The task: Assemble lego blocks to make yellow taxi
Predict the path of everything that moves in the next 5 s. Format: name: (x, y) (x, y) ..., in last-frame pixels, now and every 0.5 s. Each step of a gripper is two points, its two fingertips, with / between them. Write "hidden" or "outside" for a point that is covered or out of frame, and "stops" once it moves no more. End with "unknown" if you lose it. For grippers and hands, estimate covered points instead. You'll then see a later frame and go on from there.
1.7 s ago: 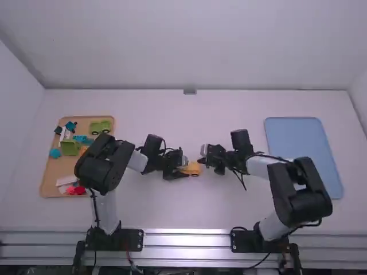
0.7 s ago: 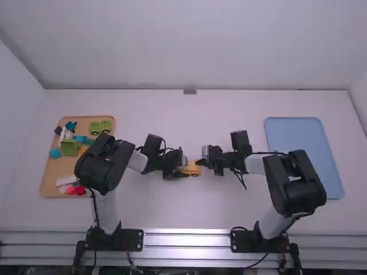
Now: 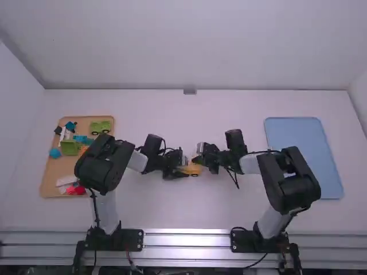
red lego brick: hidden hidden hidden hidden (96, 157) (96, 157) (96, 157) (96, 157) (96, 157) (94, 154) (92, 150)
robot's left gripper: (188, 163)/(188, 175) (184, 154)/(187, 174) (142, 130)/(158, 148) (73, 150)/(104, 141) (24, 171)/(56, 144) (38, 137)/(66, 116) (56, 157)/(77, 141) (75, 149)/(97, 143) (76, 157)/(90, 154) (79, 157)/(90, 155) (81, 154)/(89, 152)
robot's right gripper: (192, 160)/(192, 159) (198, 146)/(203, 123) (177, 130)/(181, 109) (154, 134)/(157, 109) (146, 144)/(146, 118) (146, 145)/(146, 119) (146, 145)/(146, 118) (144, 142)/(145, 116) (142, 143)/(144, 116) (143, 142)/(145, 115) (143, 140)/(146, 113)

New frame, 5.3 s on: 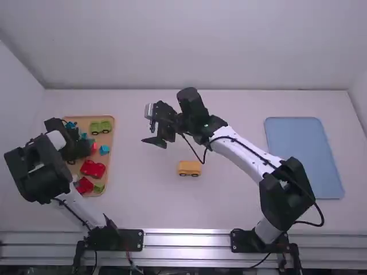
robot's left gripper: (79, 156)/(91, 152) (79, 157)/(92, 152) (79, 154)/(87, 151) (78, 158)/(87, 154) (73, 163)/(81, 158) (73, 162)/(82, 158) (70, 161)/(79, 156) (67, 158)/(78, 153) (71, 157)/(81, 152) (72, 162)/(80, 159) (73, 162)/(79, 159)

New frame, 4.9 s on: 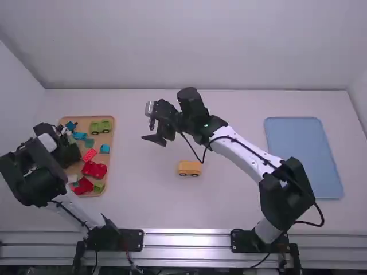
orange lego block: hidden hidden (119, 121) (153, 117) (156, 122) (165, 118) (173, 114) hidden hidden hidden (161, 165)
robot's left gripper: (73, 162)/(79, 159) (71, 151)/(77, 149) (119, 124)/(124, 126) (153, 118)/(156, 124) (158, 123)/(160, 129) (158, 121)/(161, 132) (146, 126)/(161, 136) (122, 122)/(145, 125) (80, 127)/(110, 122) (73, 136)/(103, 127) (72, 134)/(102, 125)
robot's right gripper: (143, 137)/(148, 111) (143, 136)/(147, 109) (154, 117)/(158, 94) (163, 132)/(157, 113) (159, 132)/(153, 119) (157, 126)/(155, 121) (167, 105)/(169, 102) (178, 127)/(183, 123) (159, 140)/(162, 134) (152, 165)/(153, 160) (155, 167)/(156, 161)

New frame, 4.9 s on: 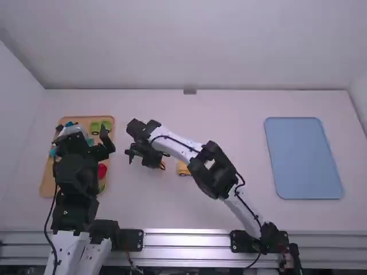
robot's left gripper: (72, 134)/(102, 126) (75, 135)/(104, 127) (84, 126)/(114, 121) (130, 120)/(150, 132) (157, 140)/(163, 159) (154, 143)/(163, 159) (151, 139)/(161, 156) (165, 139)/(169, 161) (166, 138)/(170, 158) (168, 149)/(168, 169) (165, 157)/(166, 170)
robot's right gripper: (153, 166)/(155, 160) (160, 169)/(163, 155) (158, 157)/(163, 136) (173, 138)/(188, 118) (197, 147)/(210, 129) (197, 151)/(209, 132) (196, 153)/(207, 133) (195, 159)/(204, 139) (193, 158)/(202, 138) (190, 166)/(196, 144) (190, 165)/(196, 144)

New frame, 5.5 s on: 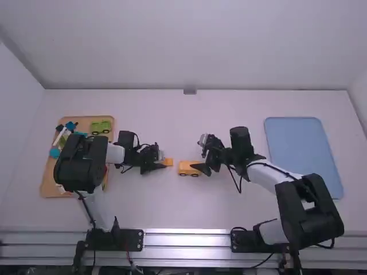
orange lego block: (166, 162) (167, 156) (175, 158) (180, 159) (181, 159) (183, 161) (185, 162) (185, 165) (185, 166) stops
robot's left gripper: (165, 160)/(166, 166) (164, 152)/(165, 158) (174, 154)/(175, 161) (179, 153)/(180, 160) (179, 157)/(180, 164) (182, 159)/(183, 165) (184, 160)/(185, 166) (183, 163)/(184, 170) (185, 164)/(185, 170) stops
robot's right gripper: (191, 165)/(197, 143) (190, 167)/(195, 146) (191, 169)/(194, 149) (190, 174)/(191, 154) (191, 177)/(193, 156) (190, 178)/(192, 158) (190, 174)/(190, 163) stops

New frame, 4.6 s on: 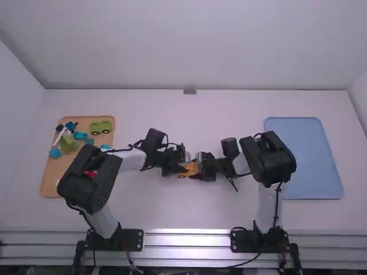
yellow toy car base: (189, 170) (188, 170) (187, 170) (200, 157) (251, 140) (300, 140) (296, 160) hidden hidden hidden (296, 160)
orange lego block: (188, 167) (187, 167) (186, 167) (199, 154) (250, 136) (300, 136) hidden hidden hidden hidden (298, 157)
robot's left gripper: (187, 165)/(187, 171) (187, 163)/(187, 170) (185, 159)/(186, 175) (156, 135)/(164, 155) (140, 133)/(155, 148) (139, 133)/(155, 149) (130, 127)/(149, 137) (118, 133)/(143, 140) (98, 131)/(127, 136) (102, 148)/(120, 149) (114, 157)/(122, 157)
robot's right gripper: (190, 175)/(189, 163) (190, 174)/(190, 163) (189, 175)/(189, 163) (192, 168)/(193, 156) (245, 146)/(254, 137) (294, 144)/(309, 144) (284, 148)/(307, 152) (251, 128)/(278, 120) (231, 131)/(251, 113) (260, 130)/(279, 124) (260, 152)/(268, 151)

